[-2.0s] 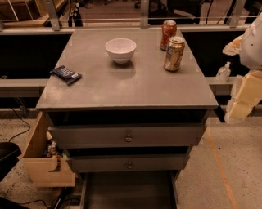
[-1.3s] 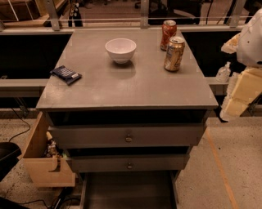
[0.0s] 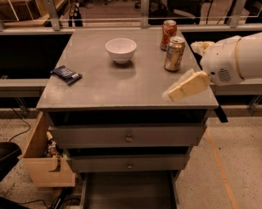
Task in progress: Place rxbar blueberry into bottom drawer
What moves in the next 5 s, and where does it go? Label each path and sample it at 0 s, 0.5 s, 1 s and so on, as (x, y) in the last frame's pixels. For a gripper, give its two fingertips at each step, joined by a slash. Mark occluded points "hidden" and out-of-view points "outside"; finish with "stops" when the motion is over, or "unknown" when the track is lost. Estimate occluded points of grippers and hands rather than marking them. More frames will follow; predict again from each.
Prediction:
white gripper with yellow fingers: (165, 96)/(192, 45) (157, 86)/(189, 35) (150, 82)/(183, 35) (121, 73)/(156, 31) (100, 66)/(135, 31) (83, 68)/(114, 34) (70, 69)/(97, 36) (65, 73)/(93, 41) (58, 83)/(87, 51) (53, 86)/(83, 54) (51, 87)/(81, 56)

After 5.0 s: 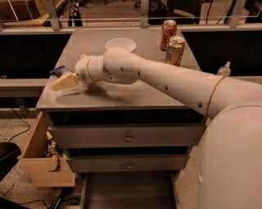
dark blue rxbar blueberry bar: (66, 75) (66, 75) (66, 75) (66, 75) (66, 75) (66, 75) (64, 73) (65, 71) (66, 67) (74, 59) (82, 52)
white gripper with yellow fingers: (51, 87)/(81, 56) (50, 86)/(84, 57) (50, 85)/(86, 58) (50, 86)/(87, 60) (50, 87)/(88, 61) (52, 83)/(84, 62) (56, 76)/(76, 64) (61, 72)/(73, 65) (62, 68)/(74, 61) (71, 62)/(82, 54) (81, 56)/(91, 48)

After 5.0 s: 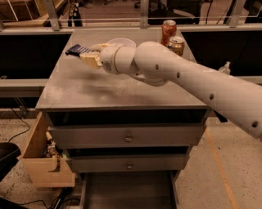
dark blue rxbar blueberry bar: (82, 52) (92, 66) (109, 80) (142, 107) (165, 140) (169, 154) (163, 167) (158, 184) (157, 198) (156, 201) (156, 201)
white gripper with yellow fingers: (81, 56)/(91, 48) (92, 70)/(103, 61) (110, 84)/(121, 74) (143, 113)/(153, 101) (167, 147)/(175, 135) (171, 160)/(178, 148) (165, 174)/(172, 161) (159, 191)/(165, 178) (158, 203)/(163, 191) (156, 205)/(162, 194) (156, 205)/(161, 195)

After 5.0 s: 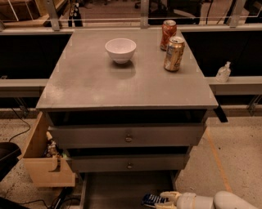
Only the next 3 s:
dark blue rxbar blueberry bar: (156, 201) (148, 198) (141, 193) (136, 191) (133, 192) (131, 193) (130, 193)
white gripper with yellow fingers: (156, 205)/(161, 195) (148, 201)/(153, 192) (141, 197)/(146, 188) (136, 195)/(141, 185) (133, 195)/(137, 185) (130, 196)/(134, 186) (130, 197)/(133, 186)

